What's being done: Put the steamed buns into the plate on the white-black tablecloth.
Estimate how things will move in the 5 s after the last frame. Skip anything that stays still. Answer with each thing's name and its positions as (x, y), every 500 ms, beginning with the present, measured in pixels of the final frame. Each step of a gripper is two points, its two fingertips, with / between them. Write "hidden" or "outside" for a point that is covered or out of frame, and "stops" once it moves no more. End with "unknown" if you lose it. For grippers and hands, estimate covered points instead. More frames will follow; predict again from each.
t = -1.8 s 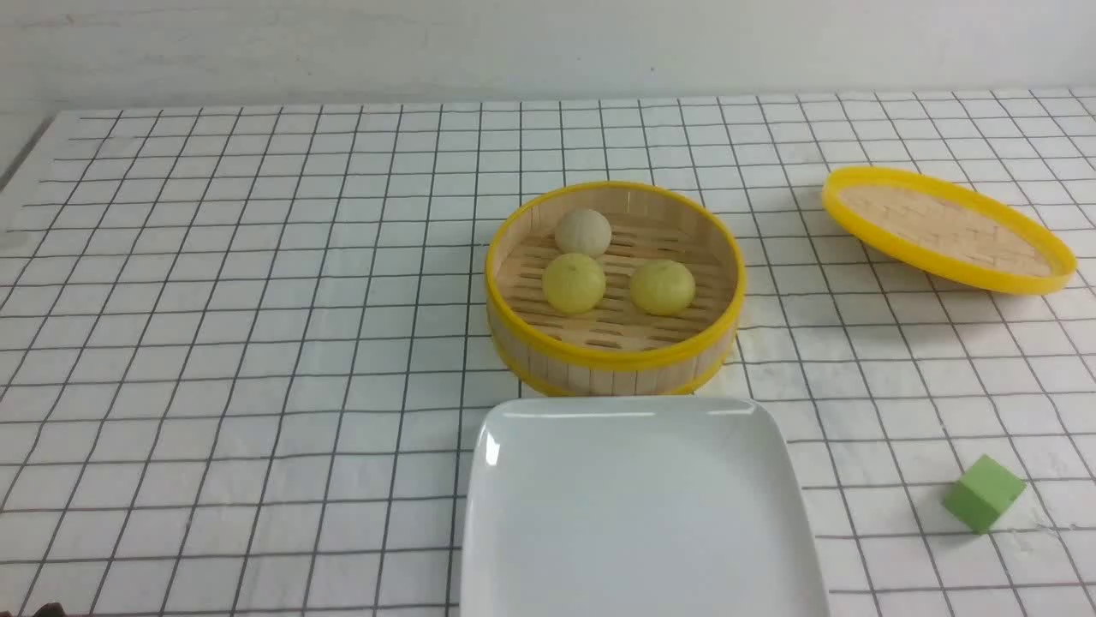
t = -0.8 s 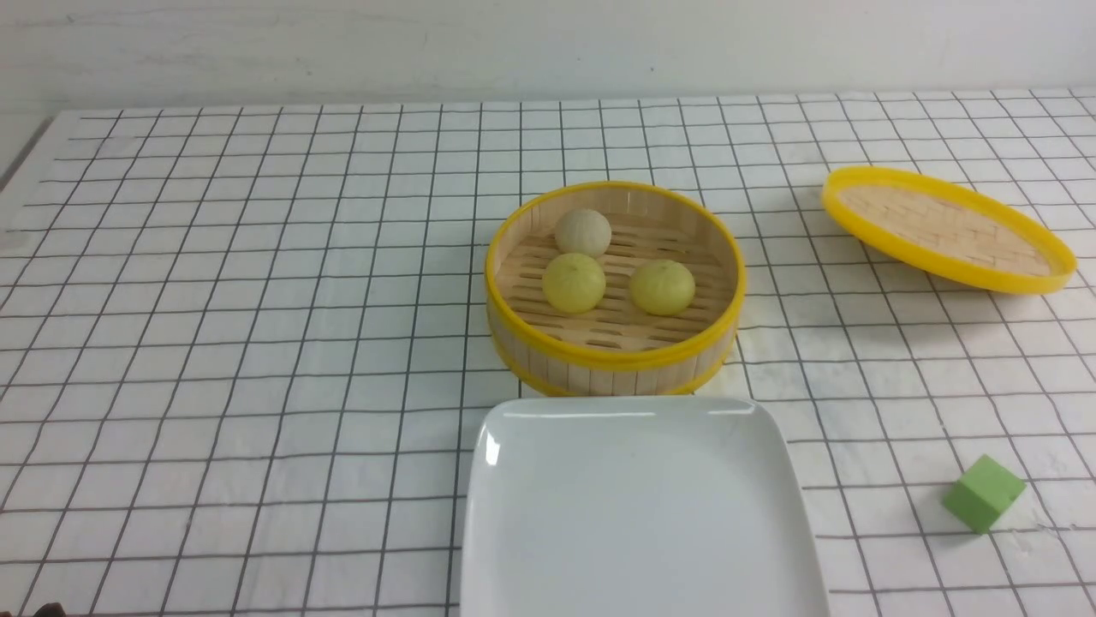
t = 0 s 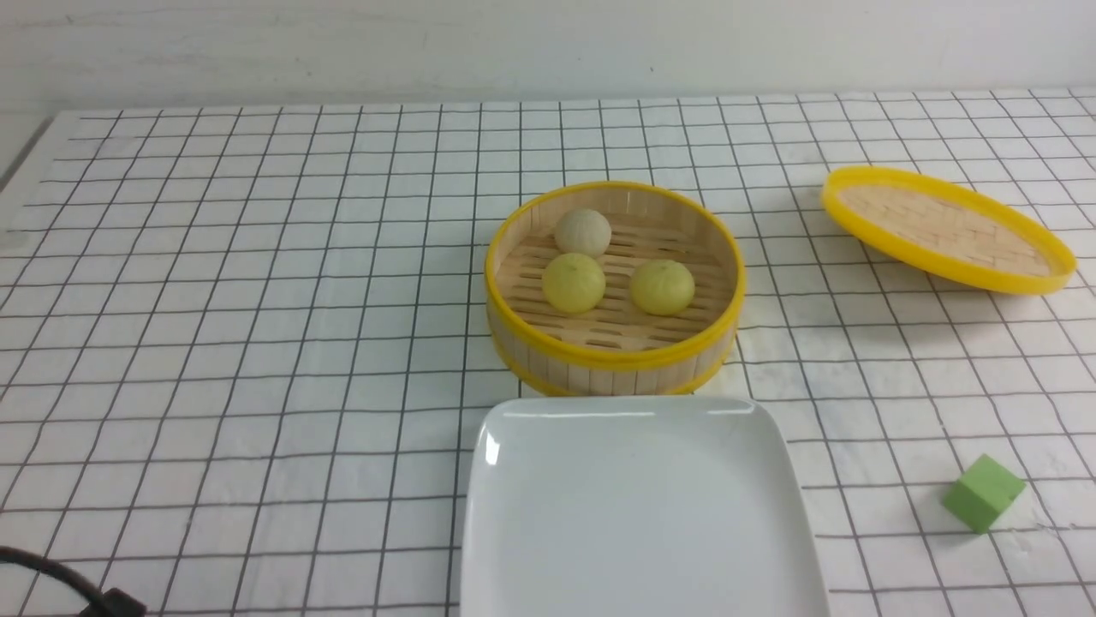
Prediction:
yellow steamed bun: (663, 286) (663, 286) (663, 286) (663, 286) (663, 287) (709, 317) (723, 526) stops
robot's left gripper: outside/(114, 610) (119, 589)/(123, 564) outside outside/(199, 615) (185, 602)/(210, 591) (182, 598)/(214, 585) (175, 588)/(212, 573) (176, 568)/(212, 552) (332, 430)/(332, 430) (503, 258)/(548, 255) (545, 273)/(577, 276)
robot's right gripper: outside outside (1066, 578)/(1069, 578) (733, 383)/(746, 380) (657, 273)/(696, 261) (707, 237)/(709, 236) (724, 510)/(737, 506) (807, 426)/(848, 410) outside (1087, 450)/(1089, 450) (1073, 449)/(1076, 449)

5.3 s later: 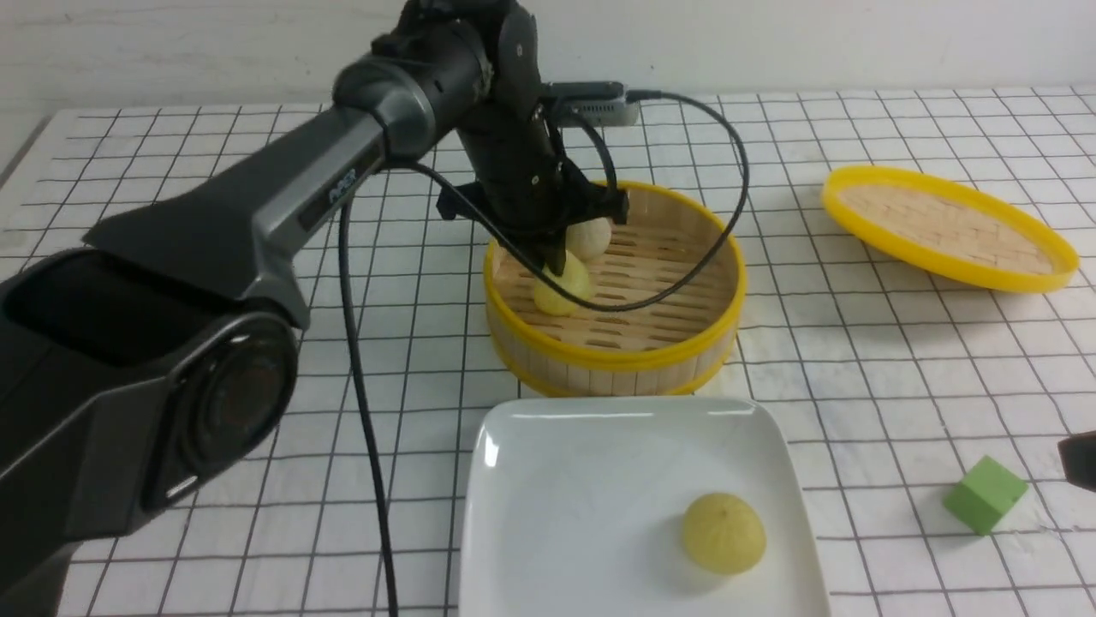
yellow steamed bun: (560, 284) (564, 375) (569, 466) (563, 500) (556, 498) stops
white steamed bun: (582, 235) (582, 235) (582, 235) (582, 235) (583, 235) (584, 236) (591, 117) hidden hidden (569, 615) (567, 610)
robot's left gripper: (554, 263)/(556, 263) (487, 148)/(490, 148) (565, 474)/(578, 477) (558, 296)/(629, 310) (575, 207)/(576, 207) (558, 221)/(604, 222) (588, 174)/(591, 174) (596, 107)/(600, 106) (529, 587)/(537, 590) (552, 568)/(611, 593) (575, 449)/(626, 472)
robot's right gripper: (1072, 457)/(1076, 455) (1073, 458)/(1078, 456) (1071, 455)/(1078, 453) (1070, 454)/(1079, 451) (1069, 460)/(1080, 456) (1066, 456)/(1079, 452) (1065, 451)/(1079, 447) (1064, 456)/(1081, 450) (1062, 456)/(1080, 450) outside outside

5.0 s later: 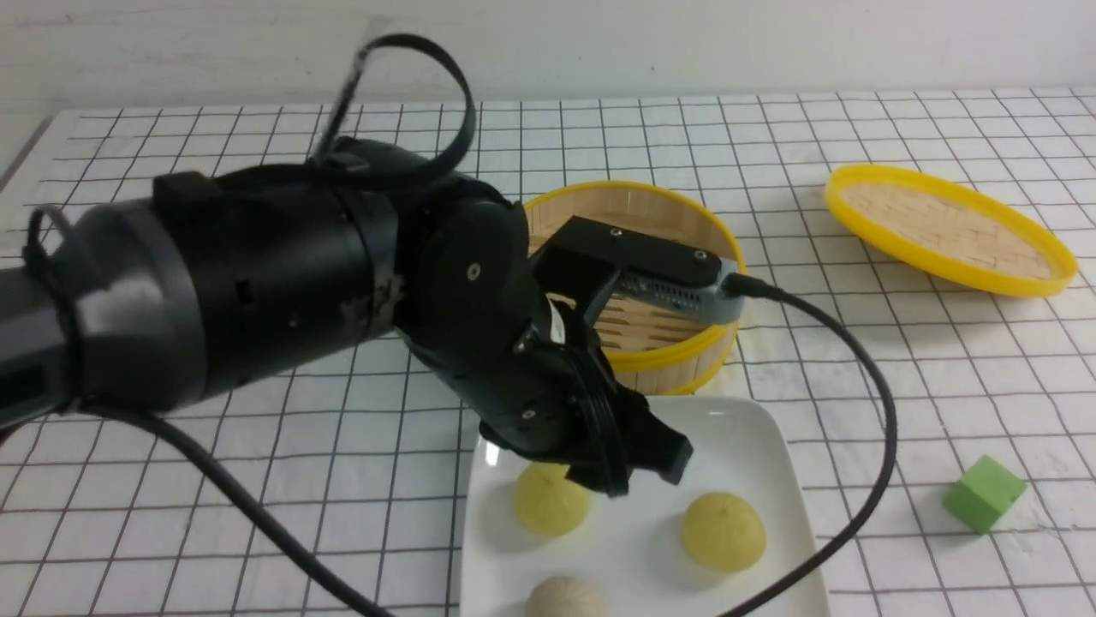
robot's left gripper: (575, 449)/(626, 472) (572, 457)/(572, 457) (565, 451)/(565, 452) (559, 431)/(560, 431) (320, 314)/(320, 314) (178, 445)/(178, 445) (153, 536)/(157, 535) (129, 514)/(135, 513) (30, 609)/(40, 608) outside outside

